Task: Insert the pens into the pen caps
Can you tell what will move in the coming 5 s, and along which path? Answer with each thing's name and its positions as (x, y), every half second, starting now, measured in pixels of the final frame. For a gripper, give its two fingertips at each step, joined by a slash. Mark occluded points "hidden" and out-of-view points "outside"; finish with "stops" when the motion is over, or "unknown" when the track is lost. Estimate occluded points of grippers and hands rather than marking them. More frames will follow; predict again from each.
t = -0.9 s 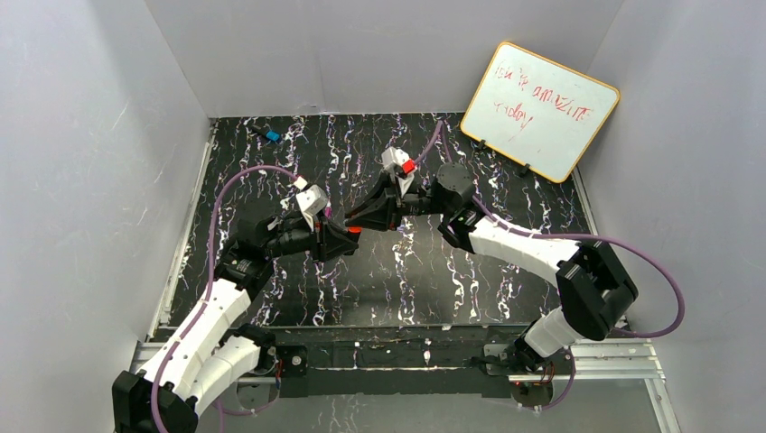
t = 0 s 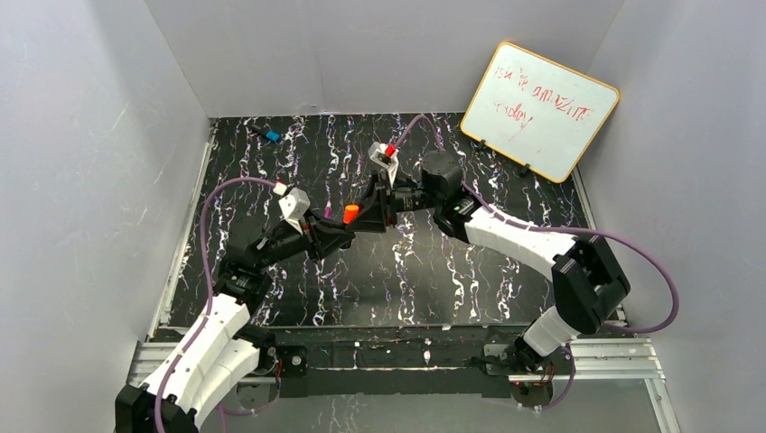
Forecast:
black marker with orange cap: (348, 226) (350, 226) (351, 225) (351, 222) (351, 221) (351, 220) (351, 217) (354, 210) (359, 209) (357, 215) (355, 206)
robot's left gripper: (353, 230)/(354, 232) (354, 229)/(355, 231) (355, 228)/(356, 230) (355, 225)/(356, 227) (355, 223)/(356, 225) (356, 223)/(357, 225) (356, 221)/(357, 224) (360, 210)/(361, 212) (363, 213)/(364, 215) stops
robot's right gripper: (345, 230)/(345, 222) (347, 232)/(345, 223) (350, 229)/(348, 220) (350, 222)/(349, 214) (350, 217)/(349, 210) (351, 212)/(350, 205) (351, 209)/(350, 204) (357, 201)/(357, 195) (360, 205)/(360, 199) (361, 216)/(360, 211) (361, 225)/(361, 220)

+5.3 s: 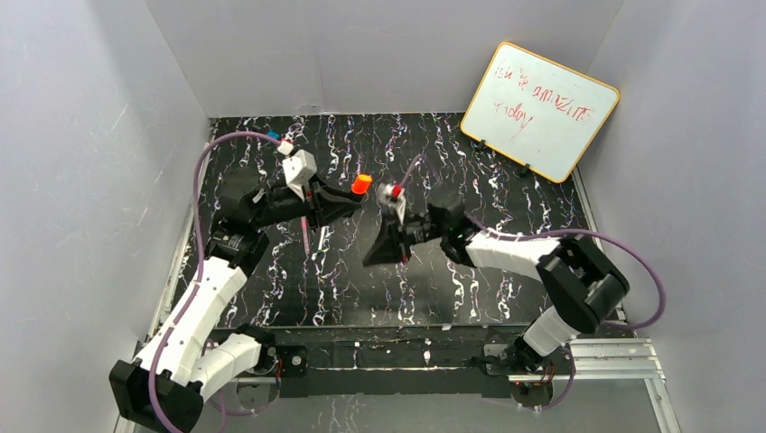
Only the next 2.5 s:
black marker with orange cap: (354, 196) (348, 207) (340, 214) (336, 231) (333, 242) (334, 240)
robot's left gripper: (359, 200)/(360, 203) (355, 217)/(357, 219) (337, 209)/(339, 209) (333, 244)/(336, 244) (325, 242)/(332, 243) (324, 200)/(345, 202)
robot's right gripper: (363, 262)/(363, 262) (372, 268)/(371, 264) (384, 243)/(390, 229) (391, 242)/(399, 226) (392, 246)/(403, 226) (394, 198)/(419, 183)

